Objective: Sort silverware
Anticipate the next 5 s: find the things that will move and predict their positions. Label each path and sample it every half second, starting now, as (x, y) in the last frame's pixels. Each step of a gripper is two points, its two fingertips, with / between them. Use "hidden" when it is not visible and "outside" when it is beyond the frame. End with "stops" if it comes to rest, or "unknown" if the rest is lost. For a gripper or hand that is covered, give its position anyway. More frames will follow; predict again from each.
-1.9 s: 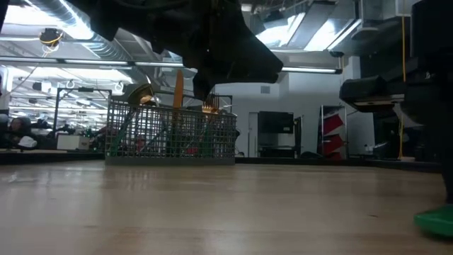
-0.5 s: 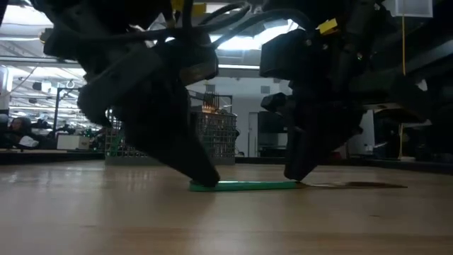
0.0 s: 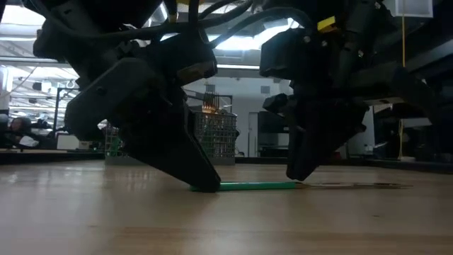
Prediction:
green-handled gold knife: (297, 186) (304, 186) (317, 187) (318, 188) (316, 188) (307, 187) (304, 186) (302, 186) (304, 186) (293, 184) (276, 181)
robot's left gripper: (211, 195)/(209, 203) (204, 201)/(204, 203) (210, 197)/(210, 200) (219, 189)/(216, 198) (207, 203)/(205, 208) (207, 203)/(207, 205) (204, 200)/(204, 203) (205, 194)/(205, 198) (217, 184)/(218, 187) (224, 183)/(227, 189) (229, 186)/(229, 190)
robot's right gripper: (297, 171)/(292, 170) (299, 168)/(295, 167) (299, 156)/(294, 155) (302, 157)/(295, 156) (312, 158)/(292, 157) (313, 158)/(295, 159) (317, 190)/(297, 188) (310, 196)/(303, 195) (309, 197)/(306, 197) (295, 192)/(292, 192) (264, 170)/(262, 170)

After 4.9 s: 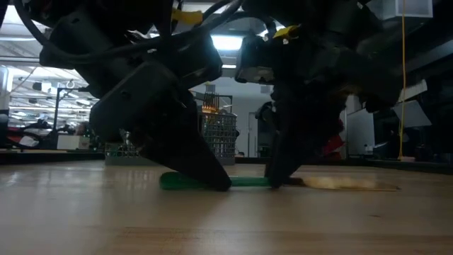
green-handled gold knife: (277, 182) (268, 175) (261, 160) (241, 120) (205, 73) (186, 53) (187, 34) (188, 21) (188, 20) (190, 20) (196, 22)
robot's left gripper: (228, 186)/(229, 190) (228, 186)/(229, 189) (229, 185)/(230, 186) (235, 130)/(236, 130) (190, 69)/(190, 69) (175, 57)/(176, 56) (180, 40)/(180, 40) (188, 30)/(188, 29) (190, 25)/(190, 24) (190, 30)/(191, 29) (190, 41)/(192, 38)
robot's right gripper: (272, 178)/(271, 177) (253, 160)/(253, 160) (268, 154)/(266, 153) (268, 60)/(267, 60) (312, 28)/(312, 27) (325, 62)/(325, 62) outside outside/(233, 6) outside outside outside

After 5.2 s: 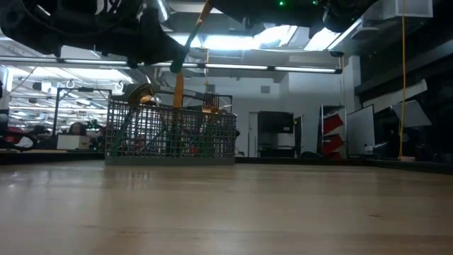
green-handled gold knife: (199, 23) (211, 31) (200, 40) (177, 77) (171, 110) (173, 119) stops
robot's left gripper: (184, 53)/(189, 49) (174, 78)/(181, 77) (167, 97)/(170, 93) (156, 109)/(157, 106) (155, 110)/(156, 108) (154, 111)/(155, 109) (155, 111)/(155, 108) (156, 109)/(159, 102) stops
robot's right gripper: outside (218, 10)/(218, 10) (204, 16)/(204, 16) (179, 57)/(179, 57) (175, 65)/(178, 66) (217, 26)/(219, 29) outside outside outside outside outside

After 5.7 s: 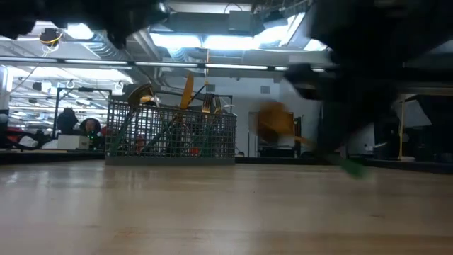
green-handled gold spoon: (306, 140) (220, 67) (198, 40) (198, 41) (197, 42) (198, 43) (159, 44) (129, 57) (119, 86) (122, 118) (123, 118)
robot's left gripper: (169, 17)/(166, 2) outside (170, 2)/outside (180, 6)/outside outside outside (170, 8)/(170, 8) (125, 14)/(125, 14) (122, 53)/(123, 53) (118, 56)/(124, 55) (117, 70)/(118, 66)
robot's right gripper: (328, 151)/(327, 150) (203, 48)/(203, 48) (194, 26)/(194, 26) (194, 28)/(194, 28) (194, 33)/(194, 33) (194, 33)/(194, 33) (213, 27)/(214, 30) (279, 12)/(277, 16) (311, 30)/(308, 37) (326, 45)/(324, 53) (345, 40)/(342, 48)

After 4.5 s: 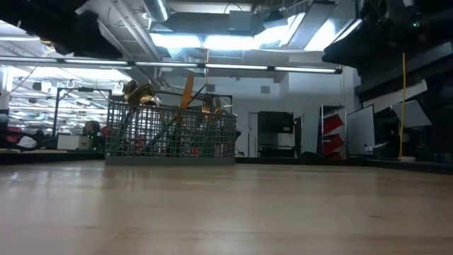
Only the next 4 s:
robot's left gripper: (118, 56)/(124, 55) (117, 70)/(118, 66) (121, 54)/(120, 51) (117, 68)/(118, 67) stops
robot's right gripper: (326, 45)/(324, 53) (345, 40)/(342, 48) (351, 56)/(348, 63) (353, 64)/(352, 71) stops

